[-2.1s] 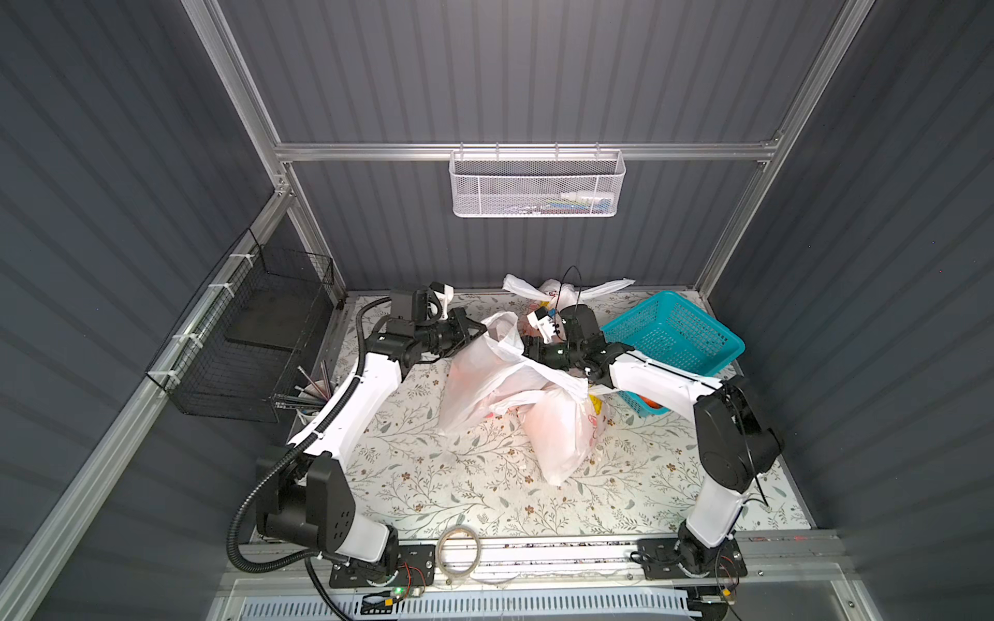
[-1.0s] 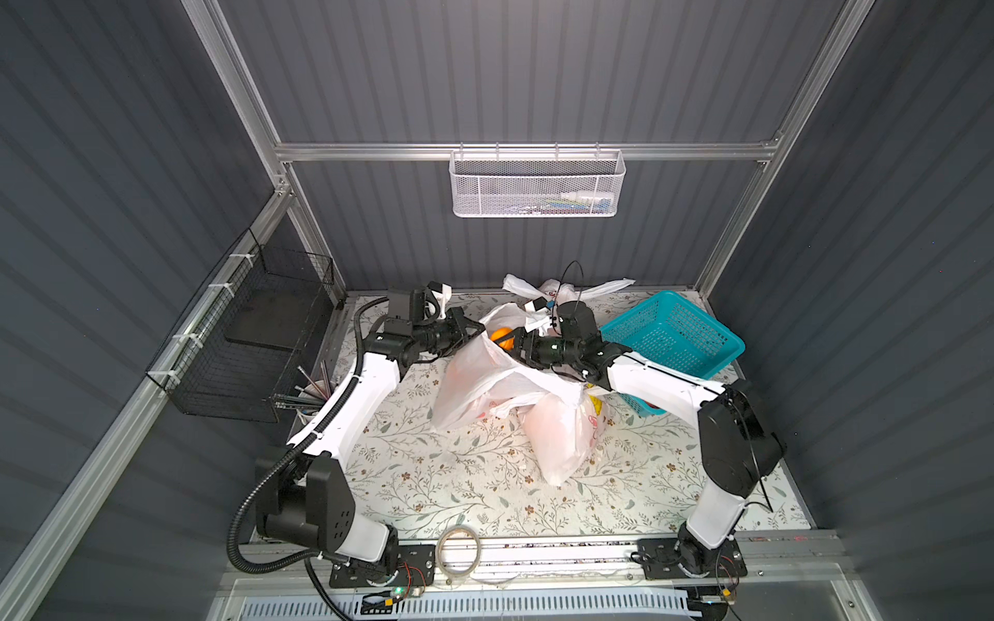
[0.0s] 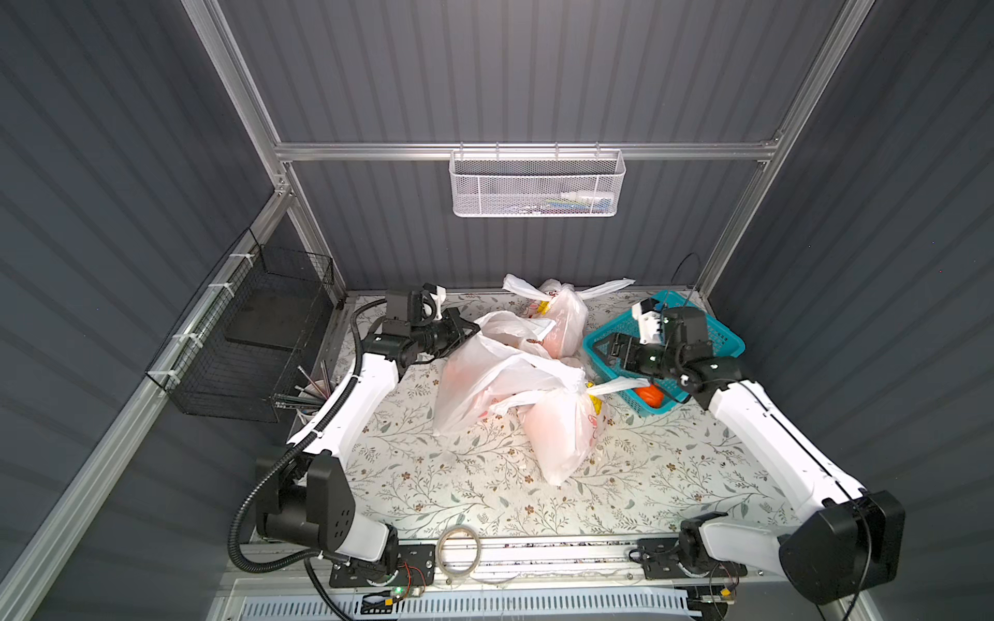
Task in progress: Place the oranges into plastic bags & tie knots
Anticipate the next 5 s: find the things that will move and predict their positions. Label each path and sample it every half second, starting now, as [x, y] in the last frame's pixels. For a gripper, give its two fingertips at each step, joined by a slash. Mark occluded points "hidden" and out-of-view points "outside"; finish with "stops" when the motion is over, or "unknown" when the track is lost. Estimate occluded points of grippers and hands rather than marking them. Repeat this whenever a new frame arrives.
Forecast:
orange: [652, 396] [652, 396] [653, 397] [656, 393] [657, 381] [602, 352] [530, 352] hidden hidden hidden hidden
robot's right gripper: [593, 346]/[619, 352] [642, 366]/[671, 370] [635, 389]/[665, 389] [631, 403]/[660, 400] [639, 378]/[665, 376] [588, 355]/[609, 353] [514, 354]/[531, 355] [495, 345]/[515, 351] [544, 355]/[566, 359] [590, 342]/[609, 347] [546, 330]/[556, 342]

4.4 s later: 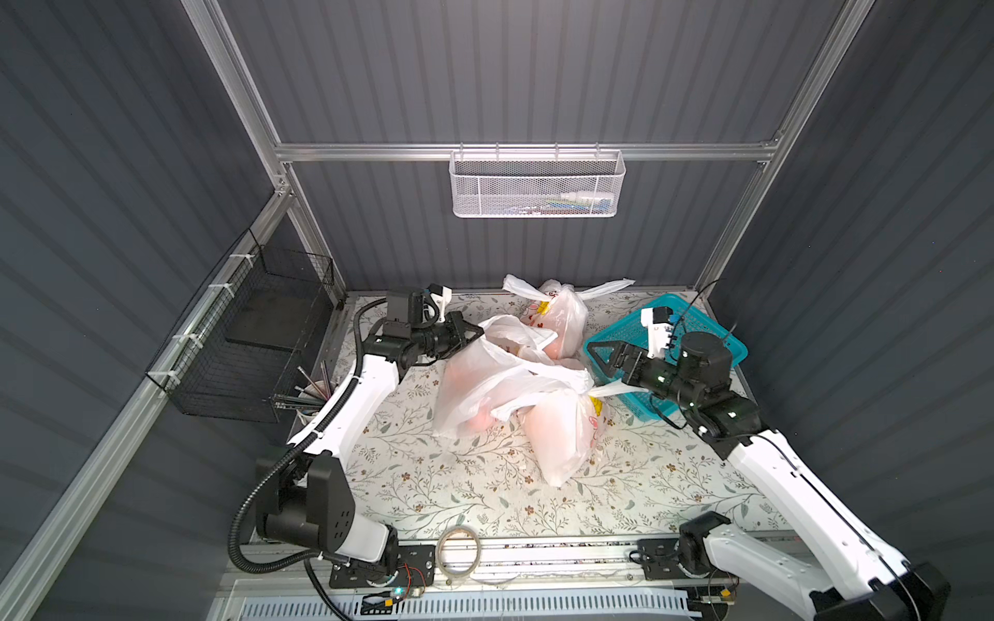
printed white plastic bag: [499, 374] [500, 373] [501, 373] [503, 372] [504, 370] [507, 368] [515, 361] [515, 350] [506, 336] [505, 338] [502, 349]
robot's left gripper: [482, 331]/[483, 331] [485, 330]/[485, 329] [482, 331]/[488, 328] [496, 328]/[518, 341] [580, 391]/[602, 427] [569, 377]/[595, 405] [563, 373]/[563, 373] [453, 289]/[454, 290] [430, 258]/[431, 258] [461, 279]/[461, 279] [486, 299]/[486, 300]
robot's right gripper: [589, 346]/[612, 351] [553, 333]/[563, 345] [542, 339]/[544, 341] [575, 320]/[575, 320] [580, 320]/[580, 320] [578, 322]/[579, 322] [580, 319]/[580, 320] [578, 271]/[578, 271] [575, 254]/[575, 254] [596, 268]/[603, 267] [525, 350]/[527, 320]

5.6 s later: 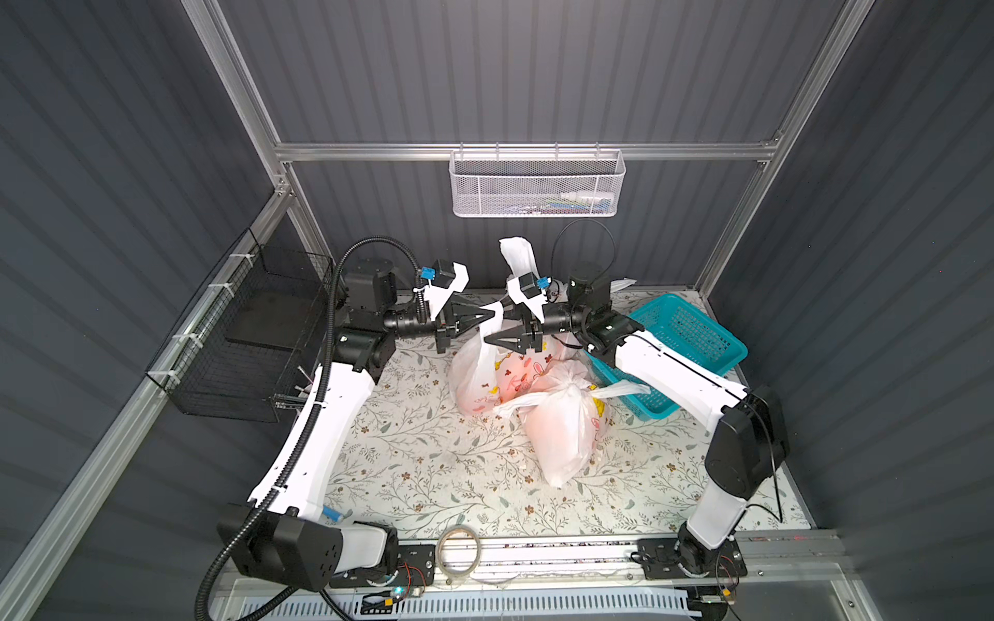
printed white plastic bag: [500, 352] [502, 355] [504, 355] [502, 356] [503, 353] [502, 349] [498, 351] [494, 356] [493, 358] [496, 371] [493, 378]
robot's left gripper: [493, 312]/[493, 313] [474, 302]/[488, 329] [462, 338]/[484, 361] [481, 324]/[492, 340] [497, 330]/[497, 330] [491, 330]/[492, 330] [490, 332]/[490, 332] [485, 332]/[485, 332] [451, 328]/[451, 328] [461, 332]/[461, 332] [494, 353]/[496, 355]
robot's right gripper: [487, 342]/[485, 316] [480, 328]/[480, 328] [481, 324]/[481, 324] [480, 325]/[480, 325] [481, 328]/[481, 321] [529, 297]/[542, 260] [498, 300]/[507, 266] [478, 287]/[480, 278] [530, 294]/[530, 294] [541, 340]/[541, 339] [520, 350]/[520, 350]

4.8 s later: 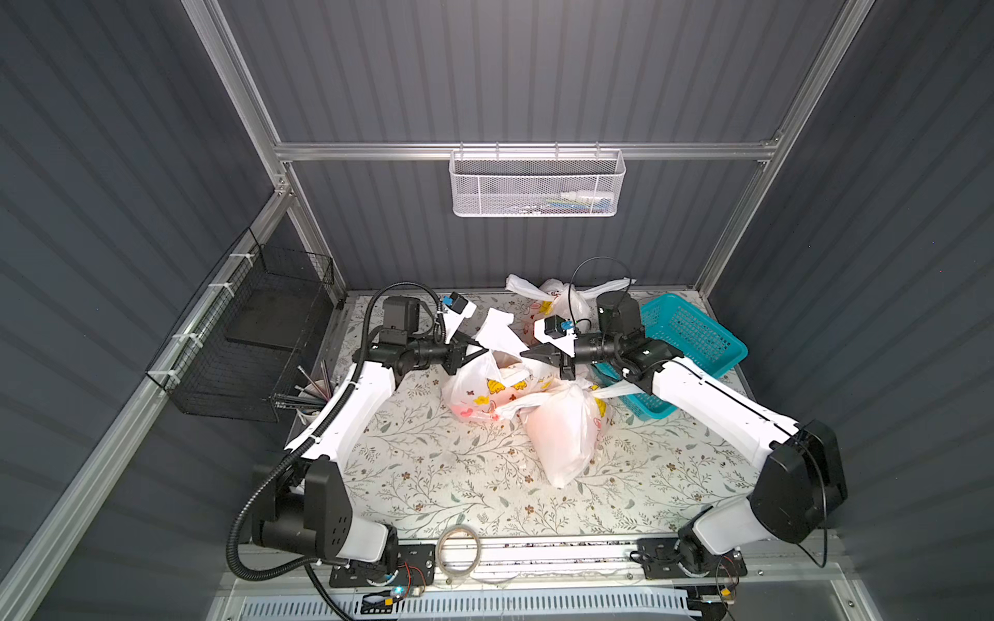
robot's left gripper: [488, 348]/[488, 348] [499, 355]/[504, 363] [503, 349]/[509, 361] [506, 347]/[511, 357] [508, 349]/[508, 350] [507, 348]/[507, 348] [507, 347]/[507, 348] [506, 340]/[506, 340] [502, 333]/[502, 333] stops
robot's right gripper: [522, 353]/[522, 353] [521, 349]/[521, 349] [524, 348]/[524, 347] [524, 350]/[524, 350] [527, 344]/[527, 343] [546, 327]/[549, 291] [518, 319]/[516, 297] [528, 333]/[528, 332] [531, 374]/[531, 361] [538, 293]/[543, 277] [510, 348]/[512, 325]

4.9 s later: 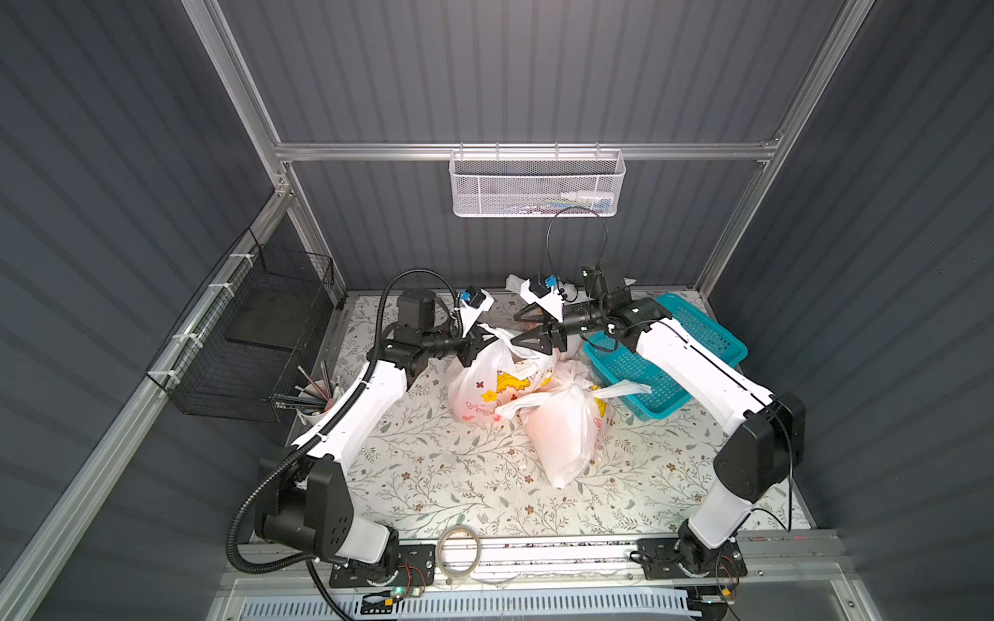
robot's left gripper: [500, 334]/[500, 334] [499, 335]/[499, 335] [498, 339]/[499, 340] [501, 342]/[501, 343] [512, 341]/[512, 341] [509, 343]/[519, 354] [460, 326]/[485, 342] [467, 341]/[478, 327] [489, 340]/[494, 323] [498, 328]/[500, 322] [499, 323]/[499, 322]
robot's right gripper: [513, 341]/[515, 318] [509, 351]/[512, 333] [513, 350]/[515, 341] [510, 335]/[510, 335] [497, 326]/[497, 326] stops

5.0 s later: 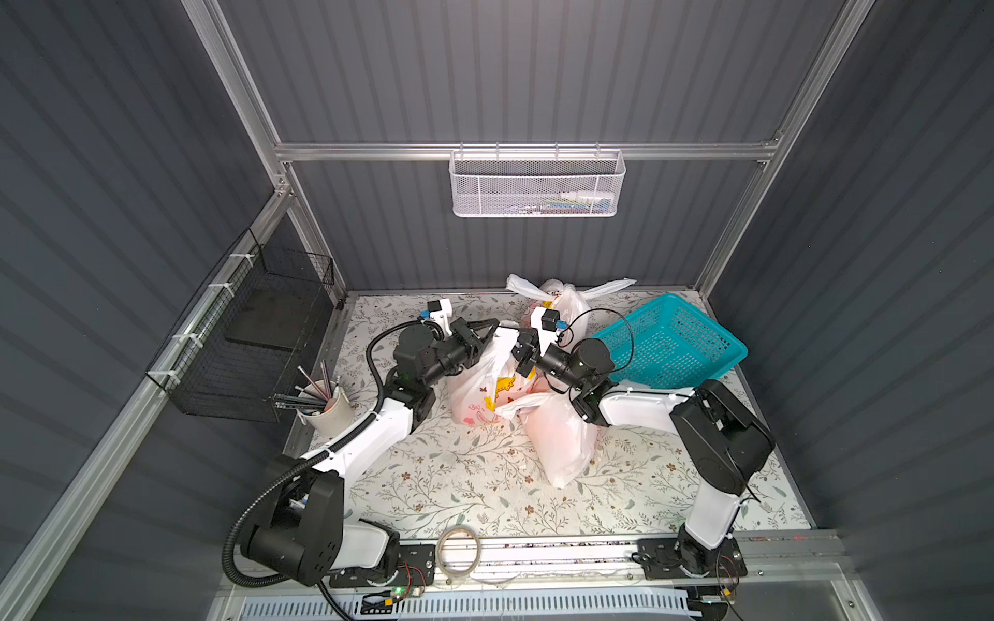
robot's left gripper: [499, 323]/[499, 322] [497, 327]/[497, 327] [494, 329]/[494, 329] [492, 328]/[492, 328] [488, 329]/[488, 329] [458, 330]/[458, 330] [438, 340]/[439, 340] [424, 349]/[424, 349] [426, 349]/[426, 349] [388, 344]/[424, 333] [355, 355]/[398, 343]
robot's right gripper: [499, 332]/[500, 331] [525, 357]/[541, 336] [525, 372]/[535, 362] [486, 369]/[505, 370] [500, 369]/[501, 369] [540, 361]/[541, 361] [574, 360]/[574, 360] [584, 361]/[584, 361] [591, 358]/[591, 358] [597, 346]/[633, 339] [671, 352]/[710, 361]

